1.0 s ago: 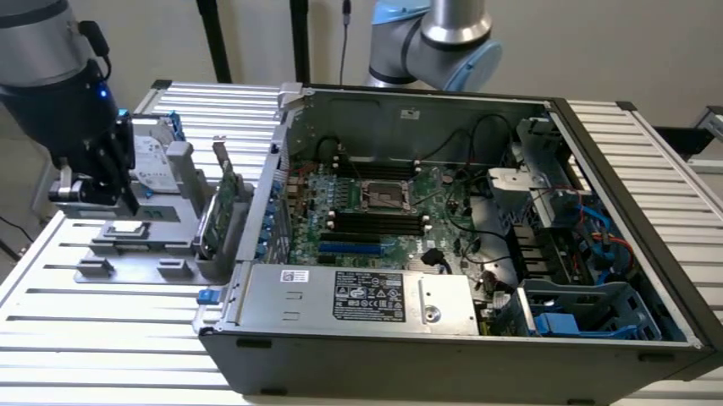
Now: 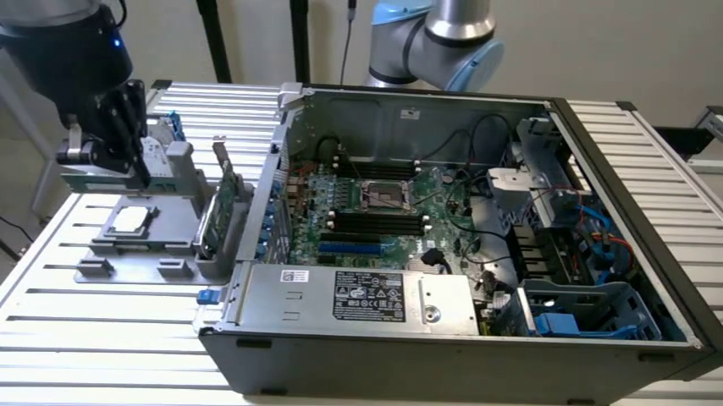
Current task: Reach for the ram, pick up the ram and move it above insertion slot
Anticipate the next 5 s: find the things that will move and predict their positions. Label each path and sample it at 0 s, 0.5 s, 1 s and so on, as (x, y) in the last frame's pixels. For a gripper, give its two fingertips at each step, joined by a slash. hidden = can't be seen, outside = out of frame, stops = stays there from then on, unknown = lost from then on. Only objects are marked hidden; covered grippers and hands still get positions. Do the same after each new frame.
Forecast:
green RAM stick: (128, 184) (134, 172) (140, 160) (150, 155) (161, 151) (172, 146) (183, 142) (197, 139) (214, 137) (234, 134) (253, 133)
gripper: (142, 186)/(141, 188) (148, 171)/(147, 173) (156, 159)/(155, 161) (164, 153)/(163, 155) (173, 148)/(172, 150) (183, 144)/(182, 146) (195, 140)/(194, 142) (210, 138)/(210, 140) (228, 136)/(228, 138) (248, 134)/(247, 136) (267, 133)/(267, 135)

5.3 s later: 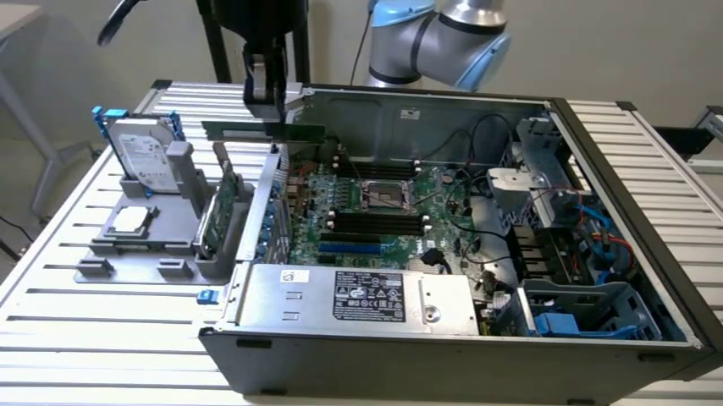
green RAM stick: (264, 132) (283, 130) (304, 129) (324, 129) (344, 129) (354, 127) (361, 125) (369, 123) (379, 124) (389, 124) (399, 125)
gripper: (278, 132)/(278, 134) (297, 130)/(297, 132) (317, 128)/(317, 130) (337, 128)/(337, 130) (357, 128)/(357, 131) (367, 127)/(367, 129) (372, 124)/(372, 126) (380, 123)/(381, 125) (393, 122)/(393, 124) (406, 123)/(406, 125) (410, 124)/(410, 126)

